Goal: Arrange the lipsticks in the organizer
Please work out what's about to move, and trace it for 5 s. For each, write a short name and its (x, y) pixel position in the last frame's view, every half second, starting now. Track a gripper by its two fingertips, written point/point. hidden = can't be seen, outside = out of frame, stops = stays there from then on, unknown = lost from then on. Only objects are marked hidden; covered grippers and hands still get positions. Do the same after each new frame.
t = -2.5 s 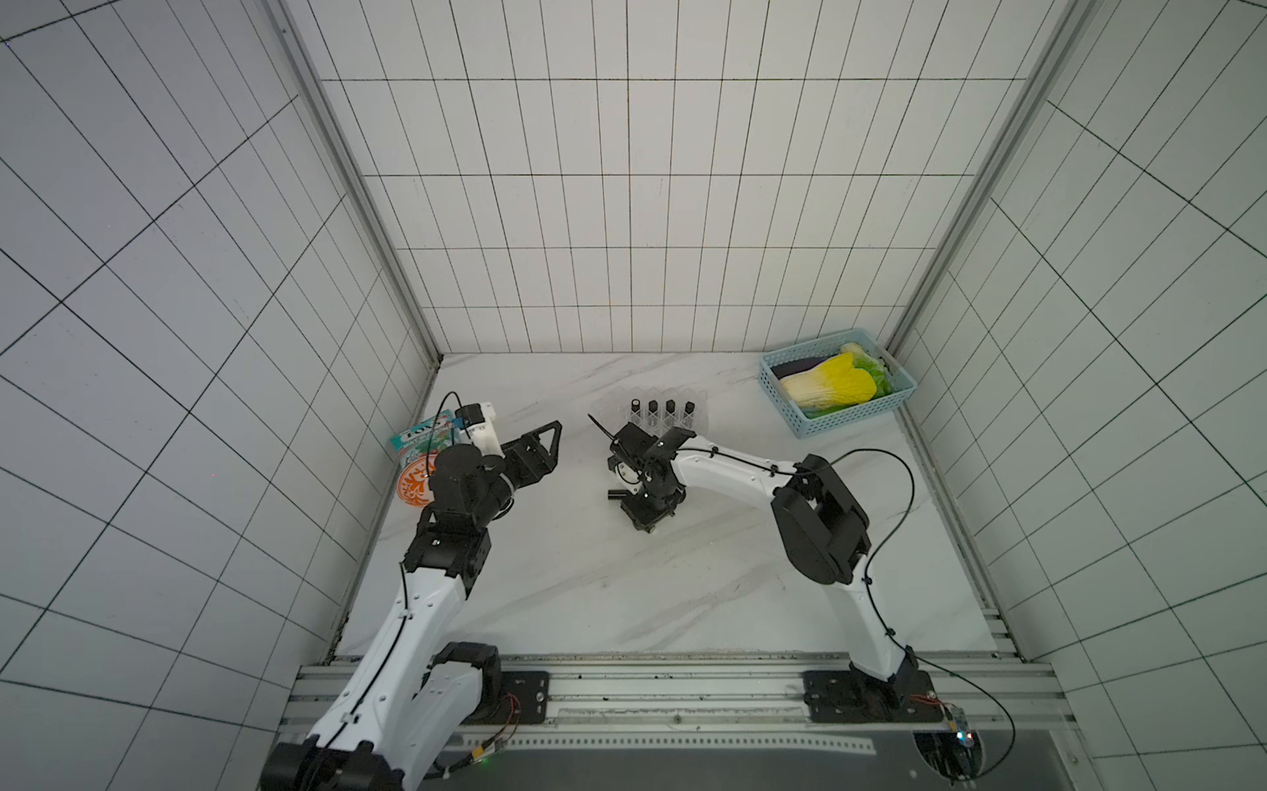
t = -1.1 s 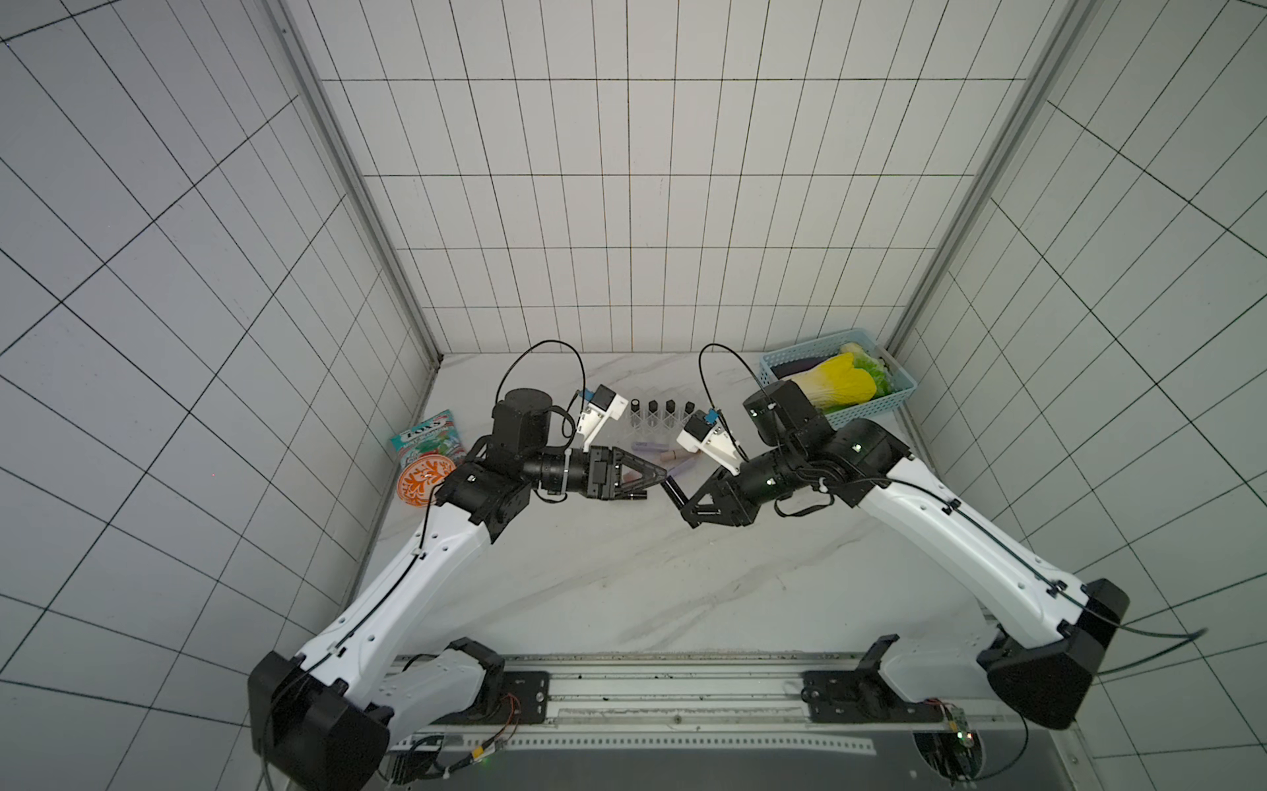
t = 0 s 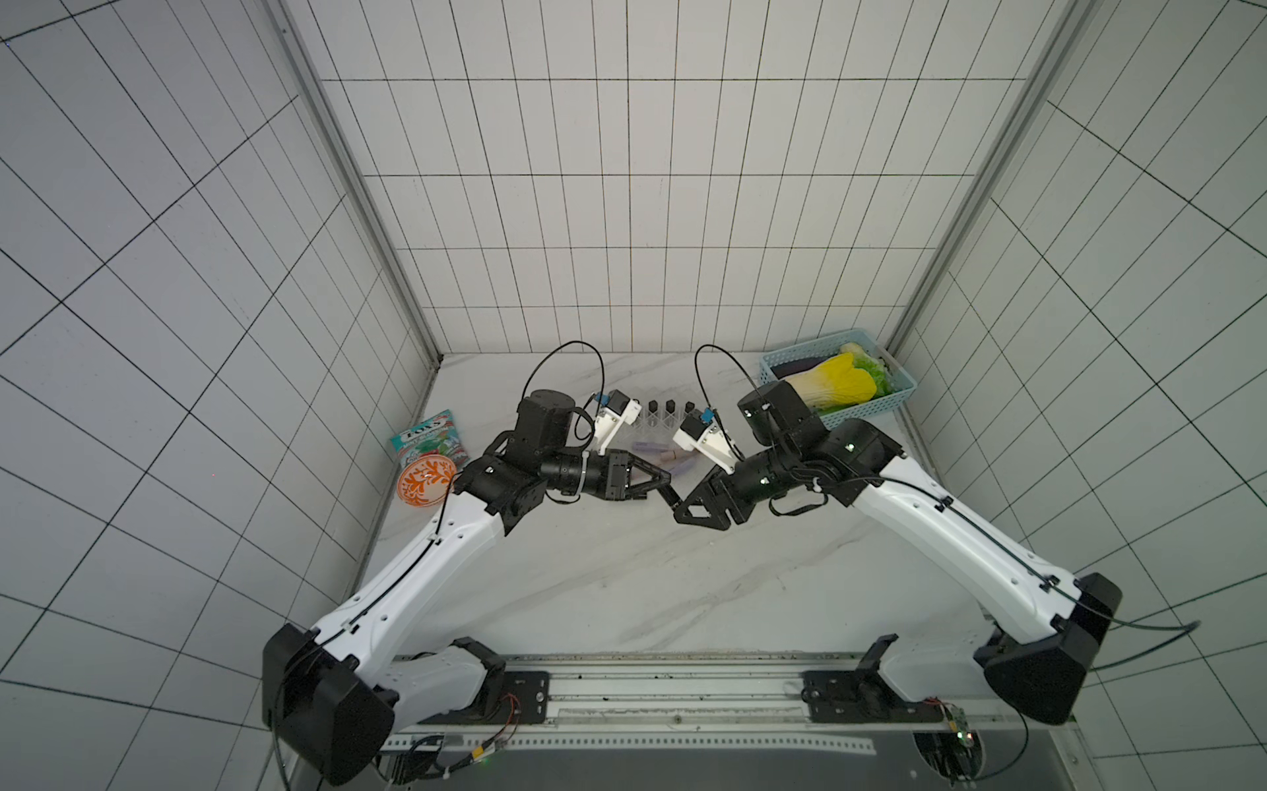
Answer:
black lipstick: (671, 494) (662, 418) (649, 388) (641, 380) (646, 376) (662, 370) (666, 407) (693, 417) stops
robot's left gripper: (662, 478)/(666, 479) (639, 402)/(643, 401) (621, 373)/(624, 373) (619, 374)/(621, 375) (620, 380)/(630, 383) (540, 406)/(580, 403) (524, 427)/(564, 416) (529, 429)/(569, 418) stops
robot's right gripper: (676, 517)/(690, 502) (684, 423)/(714, 417) (670, 366)/(681, 373) (651, 368)/(654, 375) (653, 370)/(654, 372) (668, 349)/(677, 350) (661, 389)/(670, 387) (695, 402)/(704, 400) (697, 395)/(706, 394) (699, 396)/(708, 394) (688, 404)/(714, 399)

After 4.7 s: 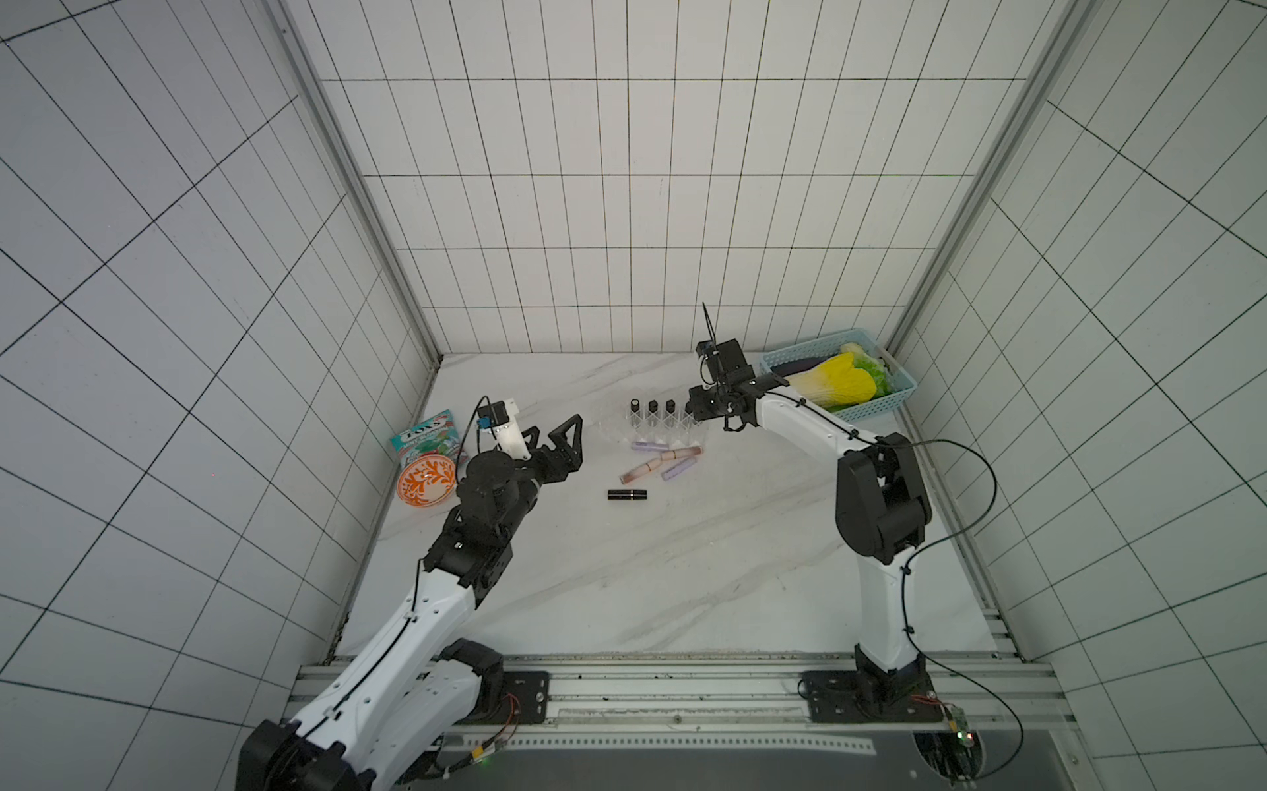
black lipstick with gold band: (628, 494) (628, 494) (628, 494) (628, 494) (628, 494) hidden hidden hidden hidden hidden (671, 479)
robot's left gripper: (537, 429)/(576, 420) (538, 429)/(577, 421) (528, 436)/(560, 423) (595, 489)/(635, 489) (601, 478)/(642, 488) (616, 476)/(654, 489) (610, 490)/(648, 501) (616, 496)/(653, 508) (617, 508)/(643, 517) (629, 512)/(636, 514) (664, 493)/(669, 496)
robot's right gripper: (698, 401)/(707, 399) (687, 397)/(716, 392) (657, 488)/(684, 471) (686, 469)/(712, 460) (694, 484)/(718, 475) (695, 484)/(716, 476) (697, 486)/(717, 477) (698, 487)/(717, 479) (698, 487)/(716, 479) (700, 488)/(718, 480) (711, 480)/(731, 473)

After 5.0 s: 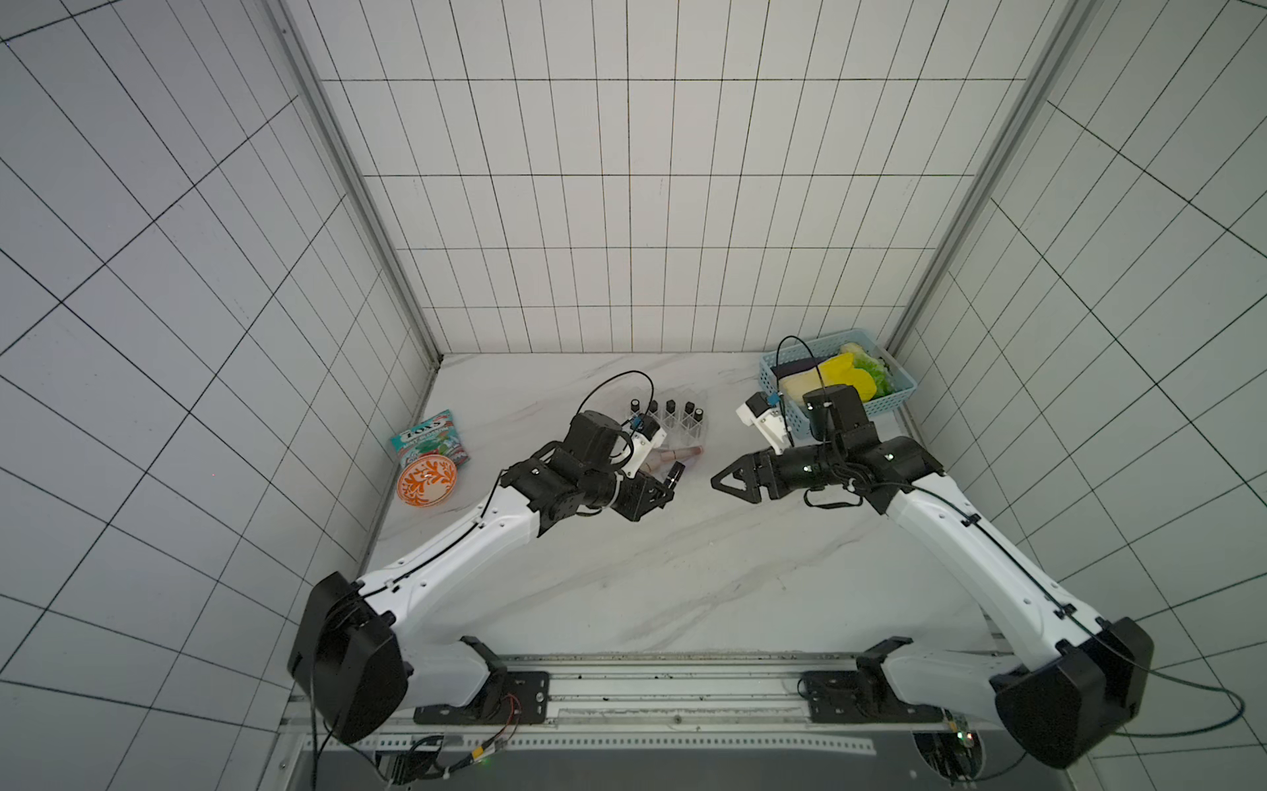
black lipstick with gold band: (671, 479) (675, 482) (674, 483) (689, 434) (696, 405) (686, 405) (680, 411) (679, 416) (679, 419) hidden hidden
robot's left gripper: (662, 493)/(668, 496) (669, 496)/(673, 499) (665, 491)/(675, 499) (615, 462)/(658, 480) (606, 458)/(650, 472) (604, 456)/(648, 469) (603, 454)/(647, 467) (603, 454)/(647, 467) (613, 471)/(655, 483) (658, 461)/(685, 470) (667, 474)/(690, 482)
robot's right gripper: (712, 482)/(733, 475) (688, 469)/(699, 467) (670, 472)/(673, 472) (687, 414)/(694, 412) (694, 388)/(702, 385) (683, 388)/(691, 386) (679, 393)/(686, 391) (672, 402)/(691, 397) (701, 406)/(723, 399) (744, 435)/(766, 431) (748, 431)/(769, 427)

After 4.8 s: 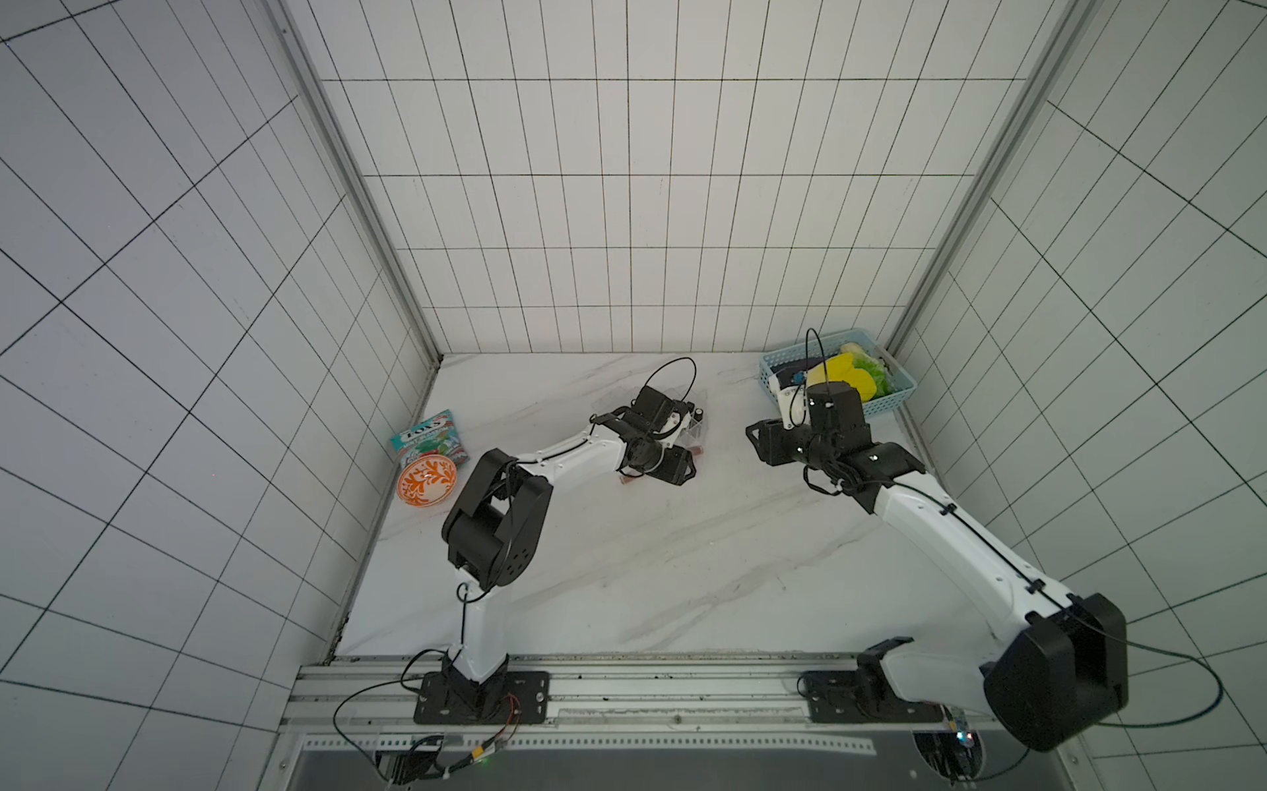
lavender lip gloss tube: hidden hidden hidden hidden (697, 483) (702, 492) (703, 482) (707, 458) (708, 436) (708, 420) (703, 423)
robot's left gripper: (670, 467)/(693, 475) (669, 463)/(691, 470) (670, 469)/(686, 476) (673, 485)/(678, 487) (692, 487)/(696, 490) (699, 494)/(703, 497) (694, 487)/(707, 497) (625, 434)/(666, 452) (600, 436)/(644, 446) stops
robot's right gripper: (748, 431)/(770, 427) (747, 433)/(768, 430) (746, 433)/(766, 430) (752, 434)/(773, 431) (735, 450)/(750, 451) (710, 472)/(716, 469) (709, 471)/(711, 470) (718, 423)/(724, 421) (718, 397)/(725, 396) (704, 398)/(711, 397) (689, 399)/(696, 397)

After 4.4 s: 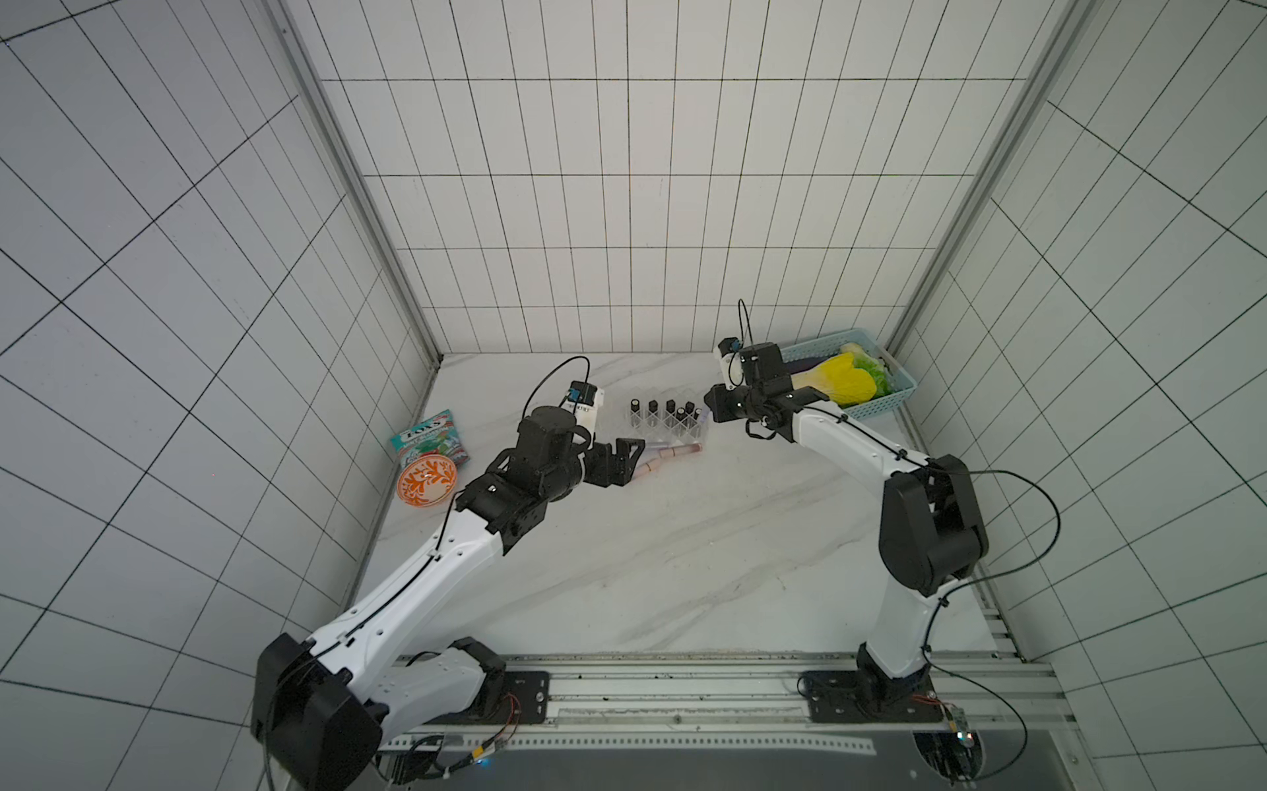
robot's left gripper: (595, 436)/(640, 445) (595, 439)/(639, 448) (594, 439)/(638, 448) (595, 443)/(639, 451) (609, 460)/(643, 467) (618, 445)/(653, 454) (629, 444)/(661, 455) (634, 442)/(665, 455) (635, 440)/(665, 453) (639, 448)/(664, 459) (626, 443)/(647, 452)
robot's right gripper: (706, 398)/(713, 397) (690, 395)/(696, 394) (693, 399)/(700, 397) (687, 401)/(702, 397) (707, 404)/(725, 398) (724, 426)/(742, 421) stops

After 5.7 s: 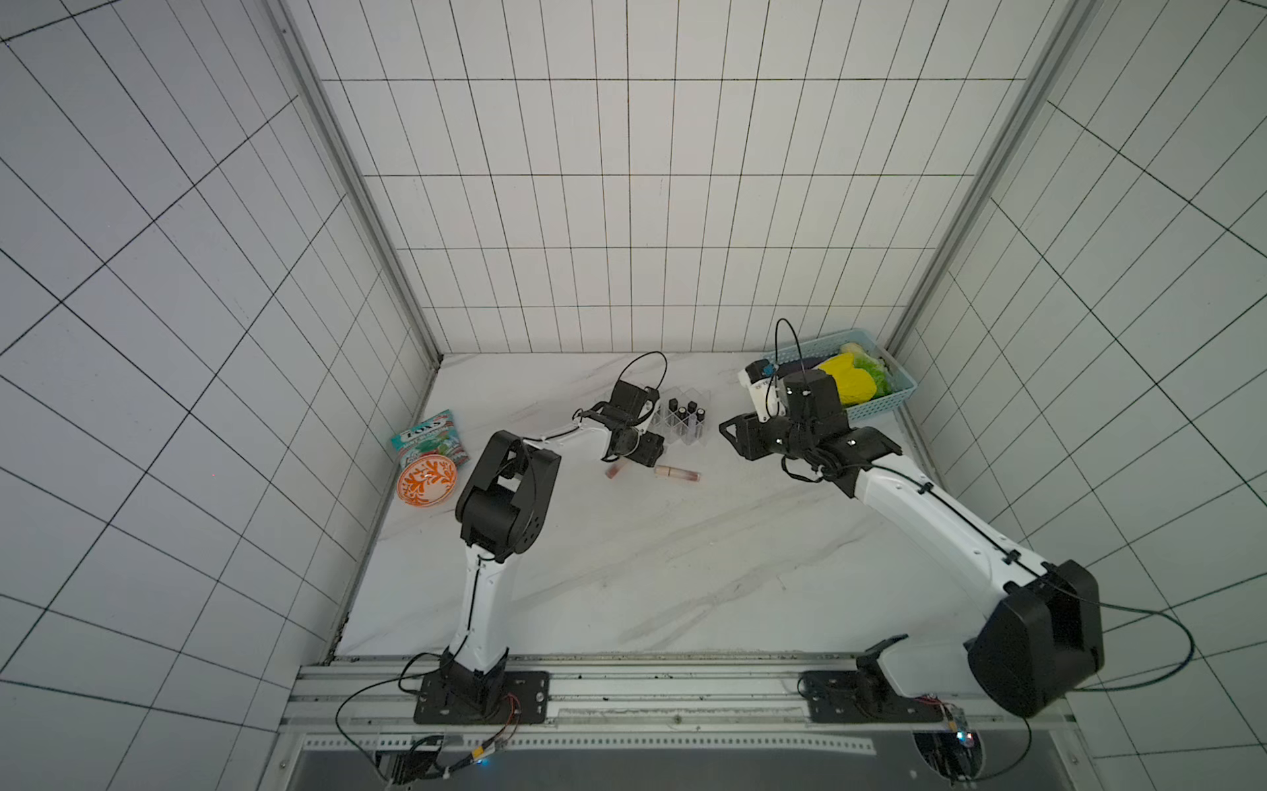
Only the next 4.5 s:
pink lip gloss tube: (675, 473) (673, 484) (672, 498) (670, 509) (672, 515) (686, 501) (701, 486) (702, 478) stops
robot's left gripper: (633, 441)/(660, 452) (634, 441)/(662, 454) (613, 448)/(645, 460) (590, 459)/(624, 466) (584, 462)/(617, 466) (577, 456)/(610, 458) (591, 451)/(621, 452) (605, 455)/(634, 457) (589, 452)/(619, 452) (567, 448)/(596, 443)
robot's right gripper: (721, 428)/(736, 423) (719, 440)/(737, 435) (706, 506)/(730, 497) (685, 512)/(709, 495) (667, 523)/(688, 503) (670, 530)/(683, 516) (696, 500)/(703, 496) (691, 482)/(706, 475) (669, 460)/(689, 448) (657, 462)/(672, 452)

